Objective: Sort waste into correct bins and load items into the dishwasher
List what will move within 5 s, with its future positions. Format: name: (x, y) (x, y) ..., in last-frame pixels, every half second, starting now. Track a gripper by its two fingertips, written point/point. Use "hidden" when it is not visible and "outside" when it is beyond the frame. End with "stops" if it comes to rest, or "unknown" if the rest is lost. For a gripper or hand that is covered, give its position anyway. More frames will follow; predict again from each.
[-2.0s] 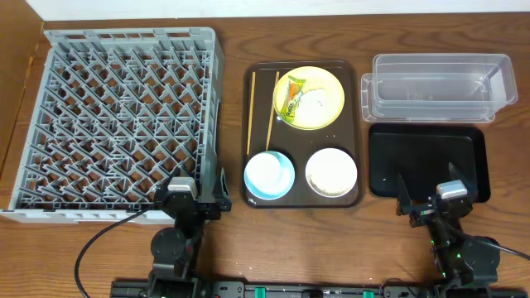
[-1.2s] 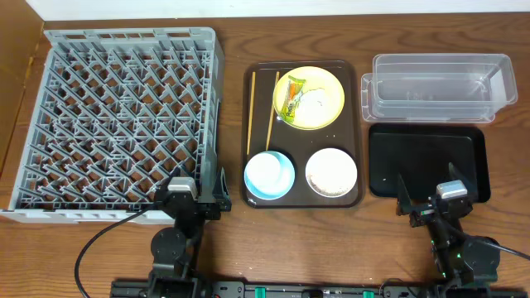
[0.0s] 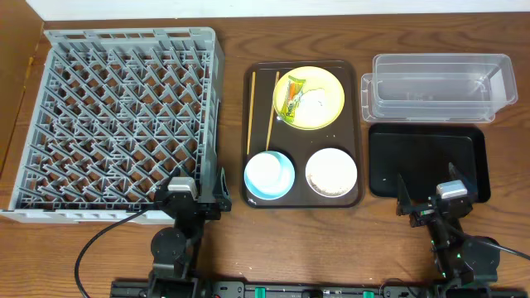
crumpled white napkin: (312, 104) (312, 104) (312, 104) (312, 104) (312, 104) hidden (312, 104) (311, 106) (393, 84) (390, 91) (390, 91)
green and yellow snack wrapper: (291, 99) (291, 99) (291, 99) (291, 99) (291, 99) (291, 99) (291, 99) (293, 99) (293, 99) (293, 99) (336, 97)
left gripper: (176, 168)/(222, 168) (176, 168)/(222, 168) (179, 170)/(229, 171) (204, 150)/(227, 169) (224, 137)/(226, 170) (225, 147)/(227, 179) stops
right gripper: (400, 175)/(450, 163) (400, 175)/(450, 163) (389, 178)/(441, 158) (374, 144)/(408, 121) (347, 119)/(363, 93) (293, 123)/(287, 99) (311, 108)/(306, 89) (315, 112)/(311, 103) (389, 81)/(388, 73) (287, 101)/(283, 84) (337, 96)/(329, 78)

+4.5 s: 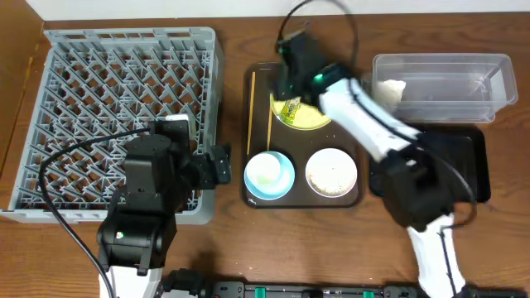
green and yellow snack wrapper: (293, 99) (336, 97) (379, 96) (405, 102) stops
pale pink bowl: (331, 172) (331, 172) (331, 172) (331, 172) (333, 171) (345, 163) (371, 145) (386, 136) (378, 137) (361, 142) (342, 145)
rice food scraps: (331, 173) (331, 173) (331, 173) (331, 173) (333, 172) (347, 167) (383, 165) (398, 160) stops
right gripper: (287, 101)/(283, 84) (337, 96)/(329, 78) (387, 90)/(375, 71) (381, 102)/(370, 85) (302, 168)/(320, 161) (321, 170)/(334, 163) (362, 141)/(370, 145) (385, 129)/(391, 137) (376, 134)/(382, 143) (353, 144)/(360, 154) (328, 153)/(337, 162)

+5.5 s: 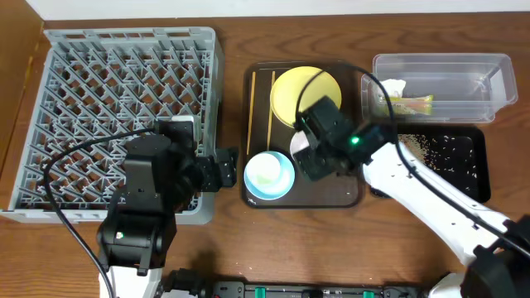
white cup: (263, 170) (263, 170) (269, 171) (265, 147) (230, 128) (181, 123) (131, 132) (91, 186) (103, 189) (112, 192) (112, 192)
left gripper: (234, 150)/(233, 183) (234, 156)/(233, 188) (226, 145)/(222, 175) (222, 131)/(218, 157) (202, 125)/(200, 149) (166, 120)/(167, 147) (127, 127)/(131, 156) (91, 166)/(97, 195) (108, 145)/(117, 174) (172, 116)/(182, 142) (238, 136)/(237, 169)
right gripper: (298, 156)/(308, 162) (283, 160)/(297, 167) (276, 163)/(288, 174) (274, 132)/(279, 142) (276, 117)/(281, 127) (278, 128)/(290, 139) (279, 138)/(296, 151) (275, 142)/(294, 157) (278, 139)/(296, 155) (283, 130)/(301, 149) (298, 139)/(318, 138)

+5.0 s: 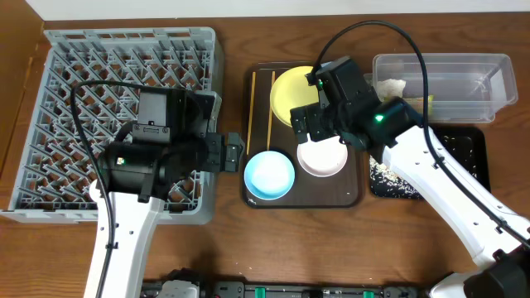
pale pink bowl: (322, 153) (322, 153) (322, 153) (322, 153) (322, 153) (322, 153) (322, 153) (322, 153) (266, 114) (158, 93) (164, 95)
left gripper: (238, 136)/(237, 169) (238, 136)/(237, 169) (238, 136)/(237, 169) (238, 136)/(237, 169) (242, 132)/(240, 166) (248, 126)/(246, 161) (301, 124)/(295, 147) (309, 147)/(300, 154) (253, 109)/(246, 118) (150, 83)/(145, 92) (154, 83)/(149, 91)
right gripper: (298, 139)/(318, 138) (320, 129)/(338, 131) (378, 159)/(421, 152) (395, 172)/(446, 162) stops

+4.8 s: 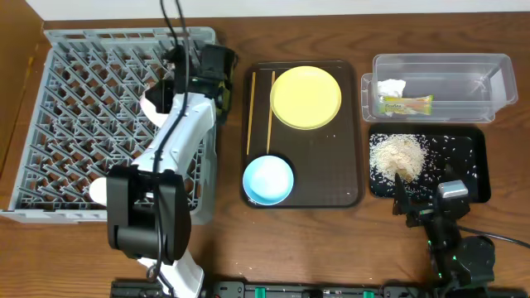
pale pink bowl: (162, 103) (166, 85) (149, 93) (133, 105) (134, 105) (128, 97) (138, 81) (156, 74) (167, 76) (179, 78) (177, 81)
left gripper: (152, 91)/(147, 99) (156, 71)/(152, 79) (143, 75)/(139, 85) (115, 92)/(112, 106) (116, 105)/(114, 118) (118, 106)/(115, 116) (126, 87)/(122, 97) (140, 73)/(136, 82) (150, 71)/(145, 79) (164, 71)/(159, 78) (162, 71)/(157, 78)

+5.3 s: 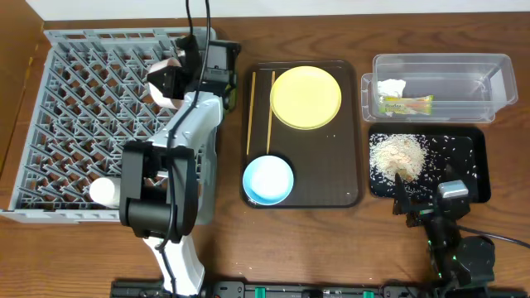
pale pink bowl: (170, 83) (182, 97) (187, 103) stops
light blue bowl: (267, 180) (267, 180) (267, 180) (267, 180) (246, 168) (165, 145) (145, 149) (154, 154) (161, 156) hidden (176, 185)
left gripper: (153, 72)/(148, 79) (169, 78)/(174, 89) (194, 91)/(203, 106) (255, 171)/(245, 176) (236, 164)/(228, 172) (158, 146)/(152, 155) (133, 149)/(127, 157) (142, 154)/(136, 163) (161, 157)/(155, 168) (199, 151)/(189, 161) (253, 135)/(235, 136)

